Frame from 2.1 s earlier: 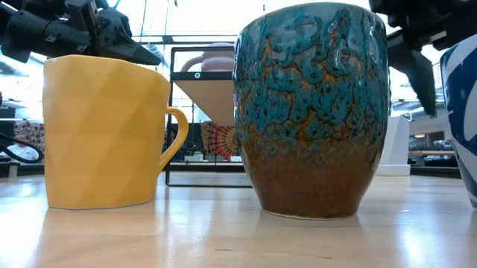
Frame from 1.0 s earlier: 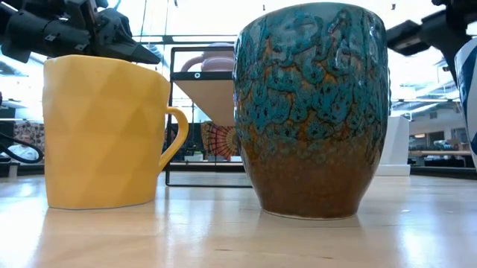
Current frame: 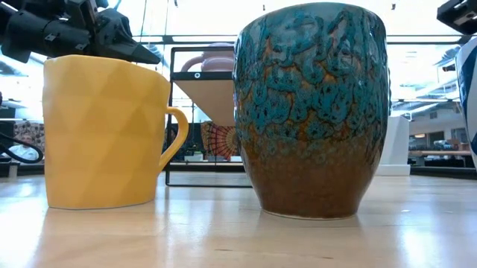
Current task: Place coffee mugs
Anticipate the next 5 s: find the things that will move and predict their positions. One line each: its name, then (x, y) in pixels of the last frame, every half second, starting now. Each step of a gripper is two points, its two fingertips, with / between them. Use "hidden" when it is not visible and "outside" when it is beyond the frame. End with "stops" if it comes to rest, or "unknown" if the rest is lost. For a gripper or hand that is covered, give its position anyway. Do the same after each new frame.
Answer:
blue and white patterned mug: (473, 112) (473, 112) (473, 112) (471, 110) (468, 107) (461, 98) (458, 97) (458, 117) (430, 74) (364, 28) (325, 1)
robot's right gripper: outside outside outside outside outside outside outside/(464, 66) outside/(463, 91) (454, 60)/(442, 64) outside outside

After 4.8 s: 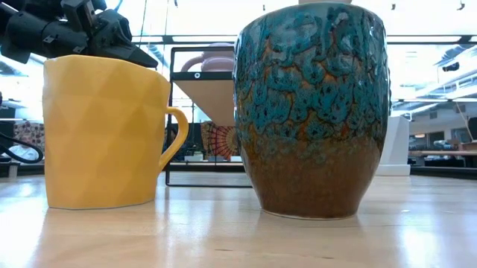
robot's left gripper: (159, 80)/(156, 63) (159, 80)/(156, 63) (159, 80)/(156, 63) (158, 81)/(156, 64) (158, 81)/(156, 64) (158, 81)/(156, 64) (157, 83)/(155, 66) (144, 104)/(140, 90) (122, 95)/(110, 74) (94, 33)/outside outside
robot's right gripper: outside (304, 15)/(304, 17) (290, 47)/(291, 48) (287, 58)/(288, 60) (290, 69)/(291, 70) (292, 68)/(294, 71) (310, 30)/(310, 39) outside outside/(323, 6) outside outside/(317, 3)

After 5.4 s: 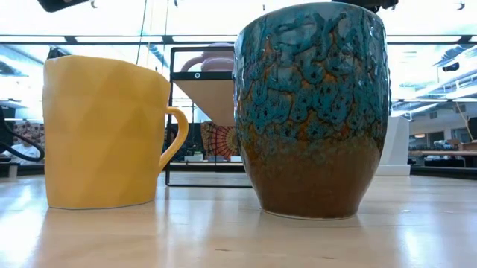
yellow faceted mug: (107, 132) (107, 132) (107, 132) (107, 132) (107, 132) (107, 132) (107, 132) (106, 132) (103, 131) (73, 127) (27, 120)
robot's left gripper: outside outside outside (168, 33)/outside (154, 70)/(163, 49) (161, 86)/(169, 69) (142, 100)/(151, 88) (114, 101)/(124, 88) (90, 103)/(98, 93) (75, 114)/(77, 112) outside
robot's right gripper: (320, 4)/(318, 11) (342, 31)/(336, 32) (353, 12)/(344, 16) (361, 14)/(350, 17) (362, 13)/(350, 17) (362, 13)/(350, 18) (363, 11)/(351, 16) (363, 11)/(351, 17) stops

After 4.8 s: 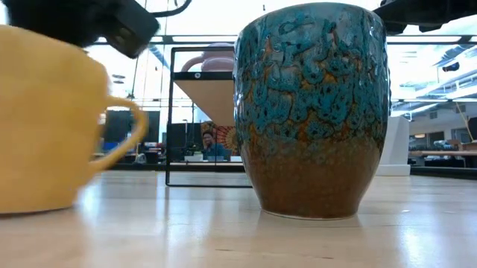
yellow faceted mug: (43, 122) (3, 116) (12, 131) (17, 132) (18, 132) (18, 132) (18, 132) (18, 132) (6, 132) stops
robot's left gripper: (37, 108)/(37, 106) (0, 108)/outside (56, 115)/(42, 114) (74, 116)/(44, 115) (95, 86)/(56, 79) (34, 58)/(29, 49) outside outside outside outside outside
robot's right gripper: (366, 9)/(352, 15) (365, 8)/(352, 14) (365, 8)/(352, 14) (367, 6)/(353, 12) (368, 5)/(353, 12) (369, 3)/(354, 11) stops

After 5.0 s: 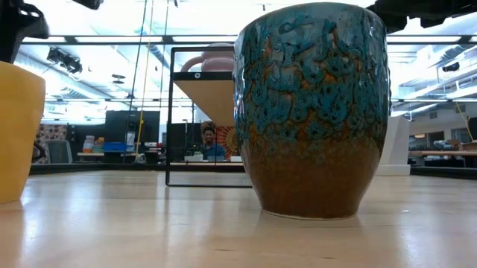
robot's left gripper: outside outside outside outside outside (0, 106)/(8, 106) (20, 107)/(17, 106) (41, 104)/(31, 102) (49, 101)/(33, 99) (72, 84)/(12, 65) (10, 39)/(5, 9)

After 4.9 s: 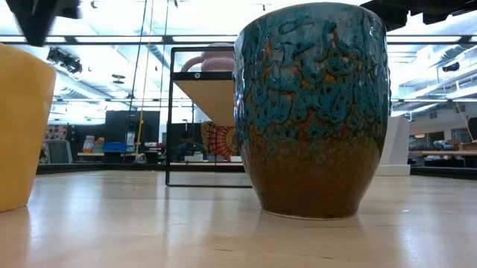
robot's left gripper: (37, 47)/(20, 15) outside outside outside outside outside outside (13, 104)/(10, 103) (48, 99)/(39, 97) (54, 100)/(29, 92) (32, 60)/(12, 37)

